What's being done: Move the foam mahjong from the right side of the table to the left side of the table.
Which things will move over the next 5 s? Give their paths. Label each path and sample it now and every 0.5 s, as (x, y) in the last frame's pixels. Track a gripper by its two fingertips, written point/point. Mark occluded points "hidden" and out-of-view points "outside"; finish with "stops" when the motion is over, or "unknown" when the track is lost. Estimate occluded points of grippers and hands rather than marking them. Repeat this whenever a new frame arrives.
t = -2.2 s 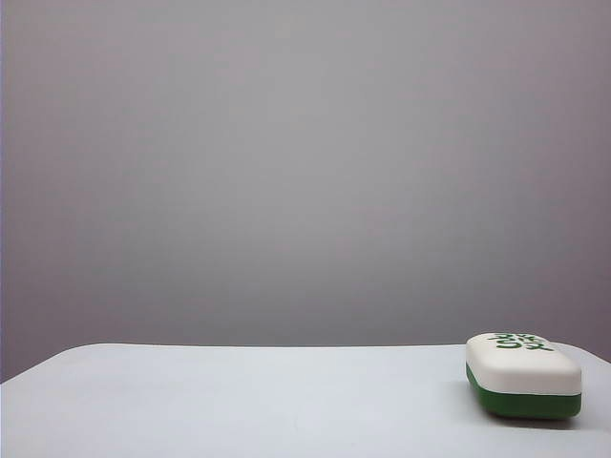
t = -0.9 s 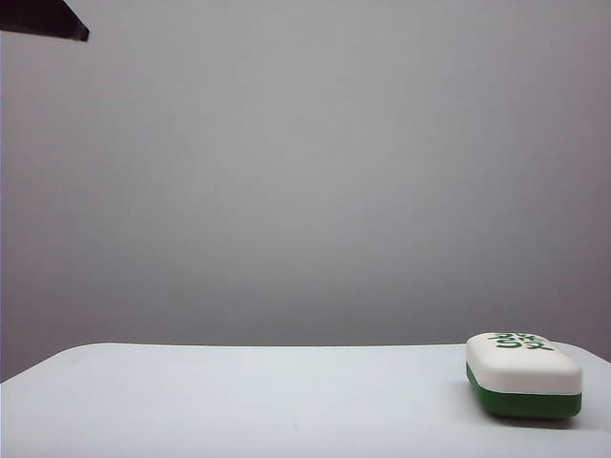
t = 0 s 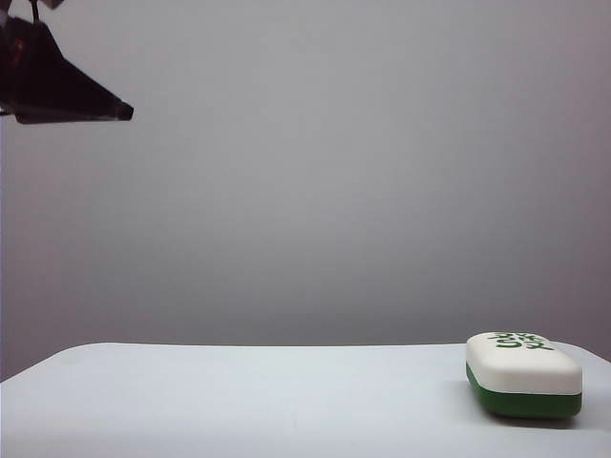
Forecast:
white and green foam mahjong tile: (523, 376) (523, 376) (497, 372) (469, 367) (448, 374) (421, 382) (404, 386) (380, 387) (335, 389) (291, 388) (242, 394)
robot's left gripper: (136, 111)/(136, 111) (152, 112)/(152, 112) (155, 123)/(155, 123) (154, 123)/(154, 123) (155, 123)/(155, 123) (154, 126)/(154, 126) (152, 134)/(152, 134) (152, 134)/(152, 134) (152, 136)/(152, 136) (150, 141)/(150, 141) (149, 144)/(149, 144)
robot's right gripper: outside (600, 357)/(600, 357) (554, 393)/(554, 393) (517, 359)/(517, 359) (499, 366)/(499, 366) (449, 377)/(449, 377) (450, 384)/(450, 384) (430, 390)/(430, 390) (387, 374)/(387, 374) (343, 372)/(343, 372) (278, 349)/(278, 349)

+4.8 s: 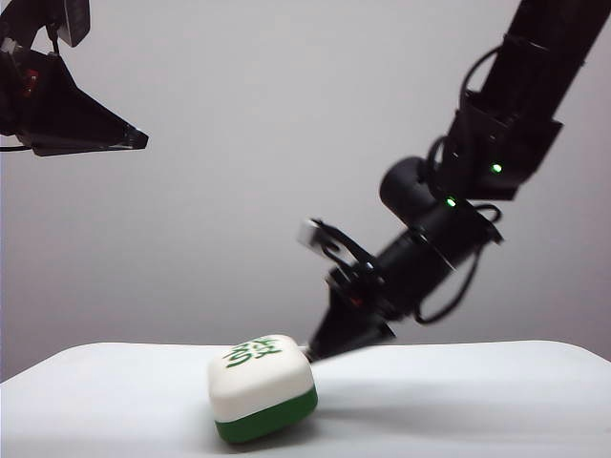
white and green foam mahjong tile: (263, 388) (221, 400) (175, 406) (155, 401) (152, 400) (146, 399) (132, 400) (112, 401) (120, 400) (134, 392) (120, 403)
robot's left gripper: (149, 143)/(149, 143) (149, 145)/(149, 144) (148, 145)/(148, 145) (148, 145)/(148, 145) (111, 190)/(112, 190) (47, 263)/(47, 263) outside outside outside outside outside
robot's right gripper: (308, 364)/(308, 364) (270, 375)/(270, 375) (232, 391)/(232, 391) (209, 380)/(209, 380) (207, 374)/(207, 374) (202, 370)/(202, 370) (195, 368)/(195, 368) (172, 379)/(172, 379) (161, 371)/(161, 371) (181, 366)/(181, 366) (187, 364)/(187, 364)

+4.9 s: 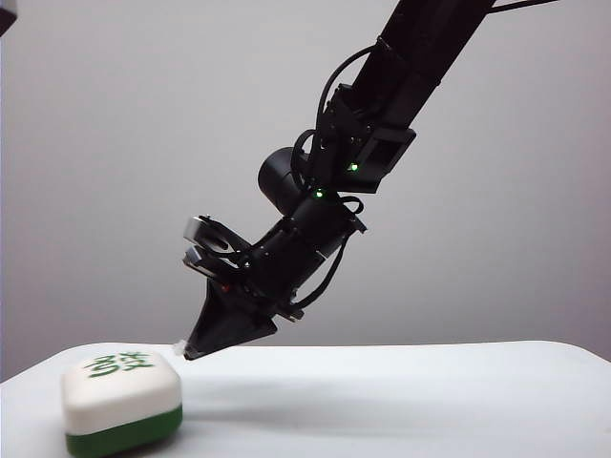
white and green foam mahjong tile: (122, 403) (103, 406) (90, 408) stops
robot's right gripper: (184, 357)/(184, 357) (170, 373)/(170, 373) (131, 382)/(131, 382) (170, 335)/(170, 335) (210, 229)/(210, 229) (405, 66)/(405, 66) outside outside outside outside outside

